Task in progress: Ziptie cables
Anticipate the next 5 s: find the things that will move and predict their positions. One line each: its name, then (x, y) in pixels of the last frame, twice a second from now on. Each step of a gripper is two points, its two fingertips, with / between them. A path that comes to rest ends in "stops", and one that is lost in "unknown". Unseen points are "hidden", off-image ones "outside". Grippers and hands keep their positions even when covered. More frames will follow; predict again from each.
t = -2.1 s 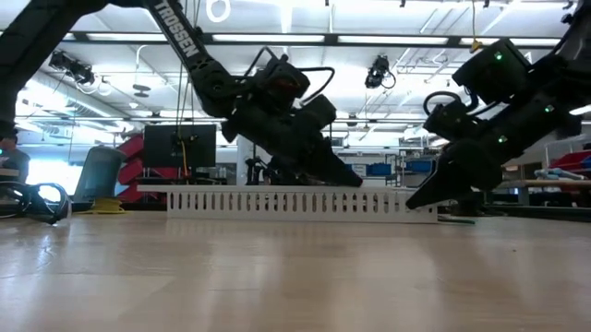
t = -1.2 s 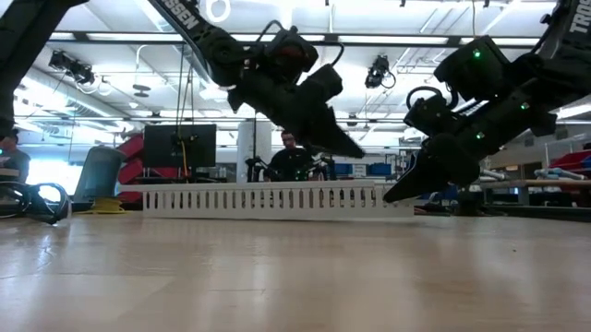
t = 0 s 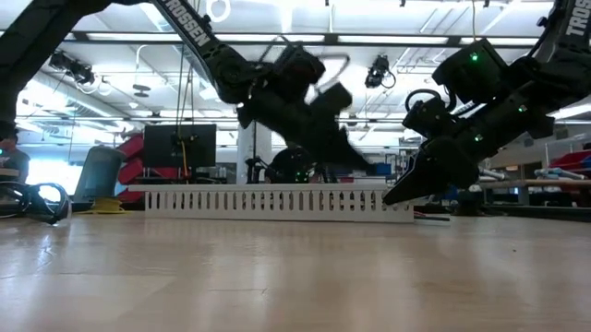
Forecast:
robot's left gripper: (376, 171)/(376, 171) (354, 155)/(354, 155) (352, 183)/(352, 183) (377, 182)/(377, 182) (375, 132)/(375, 132) (343, 172)/(343, 172) (368, 190)/(368, 190) stops
robot's right gripper: (385, 200)/(384, 197) (384, 198)/(383, 196) (384, 198)/(383, 196) (384, 198)/(383, 195) (383, 197)/(383, 195) (384, 199)/(384, 197) (385, 200)/(385, 198) (385, 195)/(385, 192) (402, 202)/(400, 199) (411, 211)/(408, 208) (403, 208)/(401, 205)

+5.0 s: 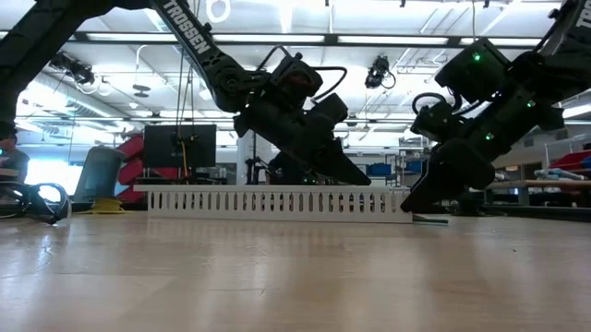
robot's left gripper: (367, 190)/(367, 190) (386, 189)/(386, 189) (422, 156)/(422, 156) (390, 169)/(390, 169) (365, 163)/(365, 163) (341, 177)/(341, 177) (342, 186)/(342, 186) (368, 187)/(368, 187) (368, 189)/(368, 189) (367, 189)/(367, 189) (372, 185)/(372, 185)

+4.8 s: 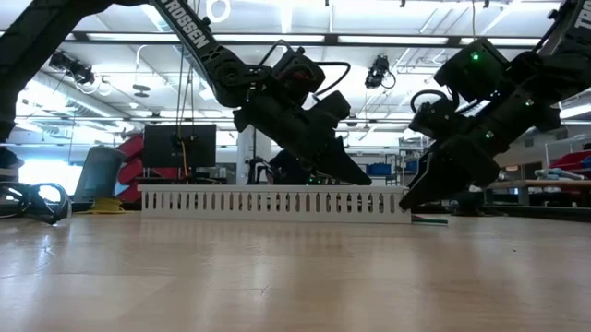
robot's left gripper: (369, 188)/(369, 188) (387, 187)/(387, 187) (391, 140)/(391, 140) (361, 182)/(361, 182) (375, 186)/(375, 186) (385, 188)/(385, 188) (401, 181)/(401, 181) (386, 144)/(386, 144) (371, 188)/(371, 188) (400, 178)/(400, 178) (391, 145)/(391, 145)

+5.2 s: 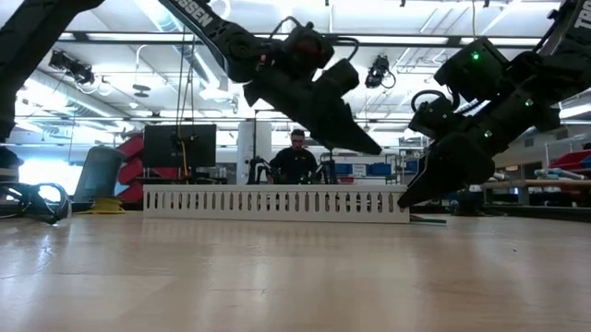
robot's left gripper: (380, 153)/(380, 153) (387, 192)/(387, 192) (417, 143)/(417, 143) (414, 142)/(414, 142) (383, 121)/(383, 121) (339, 101)/(339, 101) (279, 108)/(279, 108) (227, 101)/(227, 101) (199, 96)/(199, 96) (177, 97)/(177, 97) (157, 94)/(157, 94)
robot's right gripper: (400, 204)/(397, 202) (400, 203)/(397, 202) (399, 203)/(397, 202) (401, 205)/(399, 204) (412, 176)/(410, 175) (424, 139)/(422, 144) (424, 133)/(424, 134) (448, 115)/(448, 115) (468, 80)/(468, 80) (460, 98)/(460, 98) (460, 92)/(460, 92)

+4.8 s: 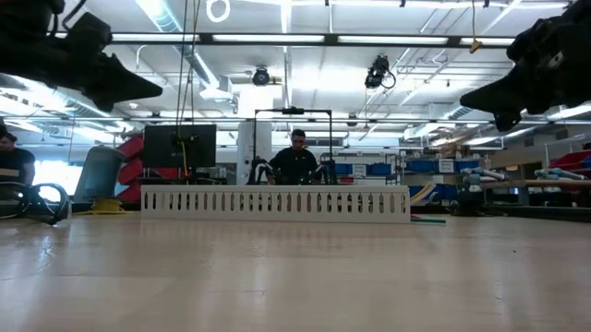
robot's left gripper: (163, 92)/(163, 92) (160, 113)/(160, 113) (163, 111)/(163, 111) (163, 110)/(163, 110) (158, 117)/(159, 117) (159, 130)/(159, 130) (161, 161)/(161, 161) (161, 161)/(161, 161) (184, 108)/(184, 108) (188, 88)/(188, 88) (186, 99)/(186, 99)
robot's right gripper: (464, 99)/(464, 99) (459, 93)/(459, 93) (459, 97)/(459, 97) (456, 100)/(456, 100) (453, 104)/(453, 104) (451, 124)/(451, 124) stops

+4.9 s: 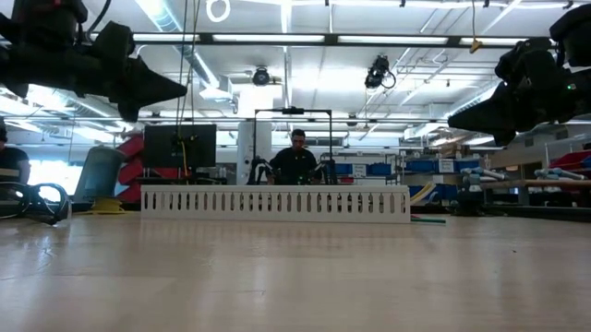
robot's left gripper: (187, 91)/(187, 91) (185, 103)/(185, 103) stops

